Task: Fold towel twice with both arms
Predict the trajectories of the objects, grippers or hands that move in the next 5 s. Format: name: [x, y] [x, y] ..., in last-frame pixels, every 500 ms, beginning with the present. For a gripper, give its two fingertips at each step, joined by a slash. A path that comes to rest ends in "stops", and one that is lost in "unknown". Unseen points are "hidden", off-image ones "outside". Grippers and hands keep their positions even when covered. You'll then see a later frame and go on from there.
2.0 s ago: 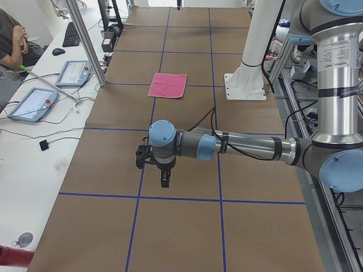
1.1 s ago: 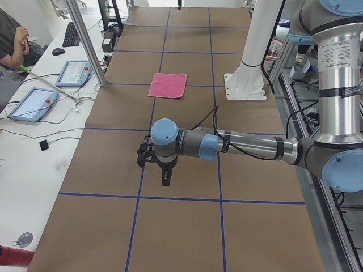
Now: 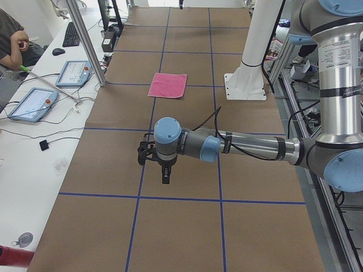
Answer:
robot's left gripper: [166, 180]/[168, 160] [167, 181]/[169, 162] [167, 180]/[168, 161] [166, 170]/[166, 152] [163, 135]/[161, 119] [170, 116]/[166, 103] [173, 113]/[169, 101] stops
robot's right gripper: [182, 9]/[183, 6] [182, 10]/[182, 7] [181, 18]/[182, 16] [180, 30]/[183, 27] [181, 48]/[186, 45] [186, 65]/[192, 62] [183, 72]/[191, 71] [182, 75]/[189, 74] [182, 75]/[189, 74] [184, 76]/[187, 75] [185, 75]/[186, 75]

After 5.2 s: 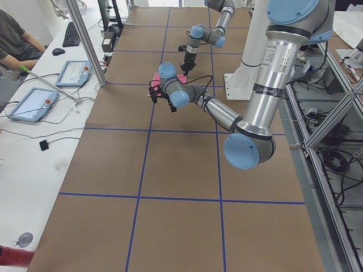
robot's left gripper: [173, 111]/[169, 98] [173, 111]/[169, 98] [174, 110]/[169, 98] [174, 110]/[169, 98] [174, 110]/[169, 98] [174, 111]/[169, 99] [178, 105]/[173, 93] [184, 98]/[178, 87] [185, 95]/[179, 84] [185, 96]/[179, 85] [188, 96]/[182, 86]

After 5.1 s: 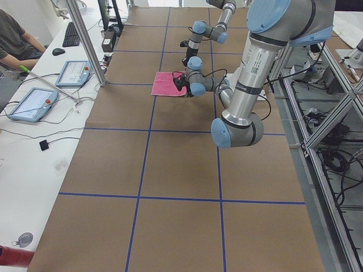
pink and grey towel: [171, 84] [171, 84] [171, 84] [171, 84] [171, 84] [171, 83] [171, 83] [173, 82] [177, 82] stops
robot's left gripper: [188, 96]/[183, 87] [187, 96]/[183, 88] [186, 96]/[182, 89] [186, 96]/[183, 90] [185, 95]/[183, 91] [185, 95]/[183, 92] [185, 93]/[184, 92] [186, 89]/[186, 89] [192, 85]/[192, 85] [194, 81]/[194, 81] [188, 83]/[188, 83]
robot's right gripper: [187, 71]/[187, 71] [187, 71]/[187, 71] [187, 70]/[187, 70] [187, 70]/[187, 70] [187, 70]/[187, 70] [187, 70]/[187, 70] [187, 70]/[187, 70] [188, 68]/[188, 68] [194, 66]/[194, 66] [194, 65]/[194, 65] [186, 64]/[186, 64]

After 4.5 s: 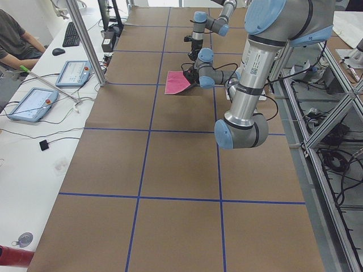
robot's left gripper: [194, 81]/[194, 81] [188, 83]/[188, 83] [182, 84]/[182, 84] [177, 85]/[177, 85] [175, 86]/[175, 86] [173, 87]/[173, 87] [173, 87]/[173, 87] [169, 87]/[168, 86] [168, 90]/[161, 81] [169, 86]/[162, 76] [167, 86]/[160, 75]
robot's right gripper: [194, 65]/[194, 65] [186, 64]/[186, 64] [182, 64]/[182, 64] [181, 65]/[181, 65] [177, 66]/[177, 66] [174, 66]/[174, 66] [173, 66]/[173, 66] [170, 66]/[174, 66] [164, 65]/[174, 64] [170, 67]/[180, 65] [177, 71]/[186, 69]

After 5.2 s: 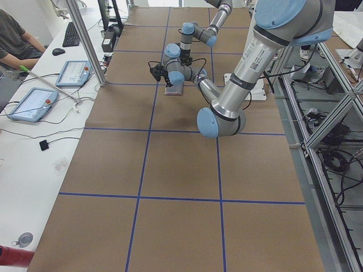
pink and grey towel: [175, 83] [175, 83] [175, 83] [176, 83] [179, 83] [182, 83] [185, 84] [189, 85] [190, 86] stops
robot's right gripper: [178, 72]/[186, 70] [180, 73]/[185, 72] [182, 72]/[184, 71] [183, 71]/[183, 71] [186, 68]/[186, 68] [197, 69]/[197, 69] [203, 74]/[203, 74] [205, 77]/[205, 77] [205, 79]/[205, 79] stops

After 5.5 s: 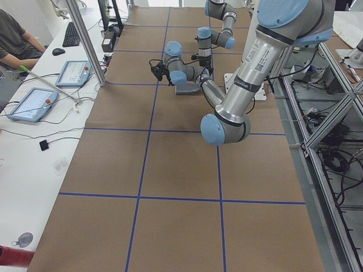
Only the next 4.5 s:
robot's left gripper: [169, 85]/[161, 74] [169, 85]/[161, 74] [169, 85]/[161, 74] [170, 85]/[162, 74] [179, 88]/[171, 78] [195, 91]/[186, 80] [206, 91]/[198, 81] [212, 94]/[205, 84] stops
robot's right gripper: [206, 83]/[206, 83] [206, 84]/[206, 84] [205, 84]/[206, 84] [202, 84]/[208, 82] [190, 76]/[200, 73] [176, 63]/[186, 61] [173, 60]/[183, 59] stops

